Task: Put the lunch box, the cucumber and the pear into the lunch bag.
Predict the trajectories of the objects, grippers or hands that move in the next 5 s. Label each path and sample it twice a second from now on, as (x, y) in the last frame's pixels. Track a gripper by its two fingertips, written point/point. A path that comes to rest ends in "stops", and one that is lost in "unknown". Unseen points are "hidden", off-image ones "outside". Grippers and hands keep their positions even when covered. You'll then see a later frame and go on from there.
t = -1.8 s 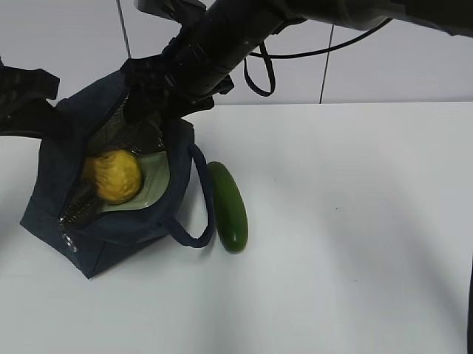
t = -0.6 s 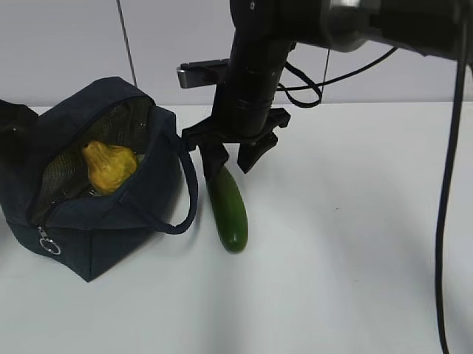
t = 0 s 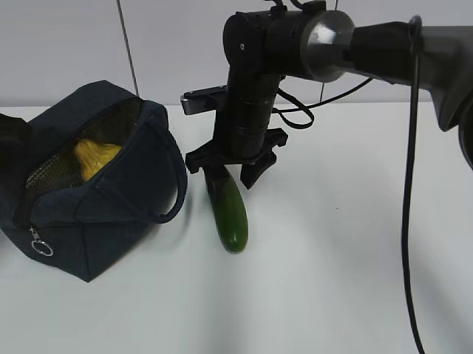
green cucumber: (228, 206) (228, 206) (228, 207) (230, 212) (226, 161) (196, 90) (142, 94) (113, 108) (109, 130) (95, 143) (81, 187)
robot's left gripper: (7, 165)/(7, 165) (7, 165)/(7, 165) (7, 166)/(7, 166) (8, 167)/(8, 167) (8, 167)/(8, 167) (11, 167)/(11, 167) (19, 165)/(19, 165) (27, 157)/(28, 157) stops
robot's right gripper: (214, 195)/(242, 185) (207, 191)/(238, 181) (211, 209)/(240, 199) (217, 210)/(239, 203) (216, 163)/(238, 155) (190, 83)/(214, 79) (134, 79)/(162, 81) (105, 99)/(135, 103) (99, 118)/(132, 123) (73, 98)/(114, 109) (100, 72)/(140, 79)

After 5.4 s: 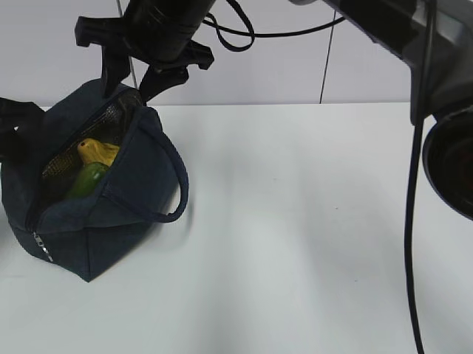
dark blue lunch bag: (90, 181) (90, 181) (90, 181) (90, 181) (90, 181) (90, 181) (91, 181) (92, 181) (114, 171) (166, 164) (205, 165)
yellow pear: (103, 159) (103, 159) (103, 159) (103, 159) (103, 159) (103, 159) (105, 159) (107, 159) (117, 159) (156, 160) (193, 164)
pale green lunch box: hidden hidden hidden hidden hidden hidden hidden hidden hidden (201, 170) (217, 170)
robot's left gripper: (26, 157)/(26, 157) (26, 157)/(26, 157) (25, 158)/(26, 158) (25, 159)/(25, 159) (25, 159)/(25, 159) (25, 159)/(25, 159) (28, 159)/(29, 159) (30, 159)/(30, 159) (64, 154)/(65, 154) (112, 129)/(112, 129) (170, 138)/(170, 138)
robot's right gripper: (108, 87)/(144, 91) (123, 79)/(154, 82) (164, 106)/(192, 98) (140, 138)/(174, 133) (125, 155)/(160, 152) (106, 158)/(141, 158) (107, 169)/(141, 168) (137, 166)/(138, 166) (158, 138)/(159, 138) (229, 109)/(230, 109) (272, 123)/(272, 123)

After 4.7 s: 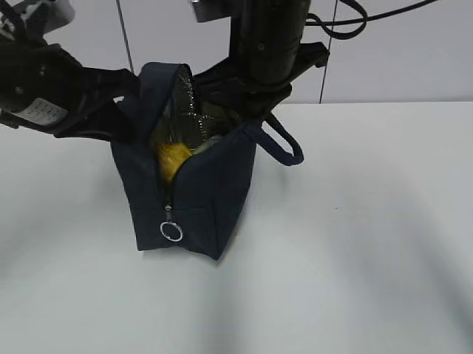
dark blue lunch bag: (186, 162) (216, 166) (218, 171) (223, 173) stops
yellow pear: (172, 160) (204, 166) (212, 167) (222, 164) (226, 162) stops
pale green lunch box: (201, 170) (226, 170) (229, 172) (233, 171) stops
robot's left gripper: (128, 133)/(129, 133) (183, 147)/(183, 147) (187, 160)/(189, 160) (166, 158)/(192, 157) (130, 158)/(158, 161) (97, 165)/(126, 172) (58, 210)/(86, 219) (18, 238)/(45, 250) (8, 258)/(30, 270) (17, 235)/(37, 243) (45, 177)/(64, 186)
robot's right gripper: (252, 118)/(253, 118) (277, 121)/(277, 121) (266, 126)/(267, 126) (246, 129)/(274, 121) (252, 83)/(282, 75) (291, 31)/(321, 21) (374, 153)/(400, 135) (397, 271)/(416, 242) (403, 309)/(423, 279) (381, 309)/(402, 282) (351, 314)/(367, 281)

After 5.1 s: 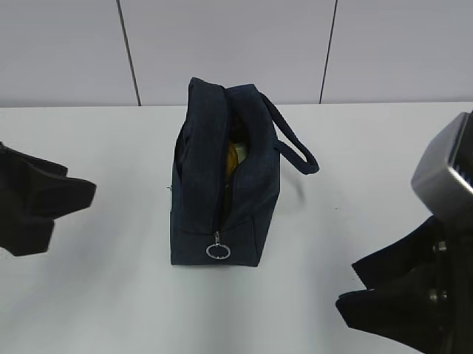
robot's left gripper: (65, 181)/(84, 191) (151, 201)/(168, 213) (157, 186)/(174, 196) (156, 190)/(174, 200) (157, 186)/(175, 196) (158, 177)/(176, 187) (166, 179)/(184, 194) (194, 171)/(214, 186) (195, 178)/(206, 187) (193, 194)/(193, 194) (193, 195)/(193, 195)
robot's right gripper: (340, 316)/(356, 281) (327, 286)/(345, 257) (315, 266)/(336, 242) outside/(376, 320) (354, 247)/(378, 229) (305, 254)/(326, 228) (284, 287)/(304, 262) (269, 265)/(283, 247) (264, 268)/(278, 251) (254, 281)/(266, 260) (238, 295)/(249, 274)

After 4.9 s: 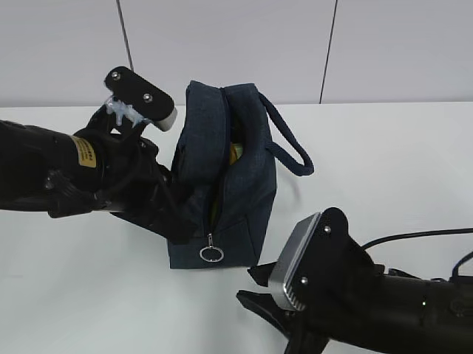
robot's right gripper: (242, 297)/(253, 275) (224, 281)/(235, 261) (220, 275)/(231, 257) (221, 273)/(232, 255) (214, 262)/(225, 245) (211, 263)/(221, 246) (207, 273)/(216, 256) (214, 259)/(216, 257) (212, 261)/(212, 261) (207, 251)/(207, 251) (204, 231)/(204, 231)

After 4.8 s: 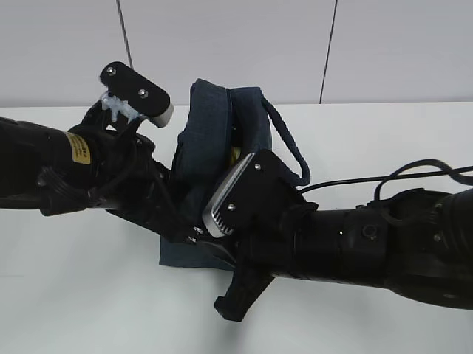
dark blue lunch bag: (218, 176) (217, 179) (216, 181) (217, 180) (217, 179) (216, 178) (214, 179) (214, 182) (213, 186) (211, 189) (207, 196)
robot's left gripper: (191, 192)/(191, 192) (189, 193)/(189, 193) (186, 201)/(186, 201) (186, 198)/(186, 198) (176, 192)/(184, 197) (176, 187)/(186, 194) (186, 198)/(188, 200) (184, 205)/(184, 205) (180, 214)/(180, 214) (172, 216)/(172, 216) (166, 227)/(167, 227)
robot's right gripper: (202, 240)/(202, 240) (206, 209)/(206, 209) (212, 192)/(212, 192) (211, 170)/(211, 170) (213, 166)/(213, 166) (207, 161)/(207, 161) (201, 164)/(201, 164) (205, 154)/(205, 154) (230, 127)/(230, 127) (232, 112)/(232, 112) (217, 110)/(217, 110)

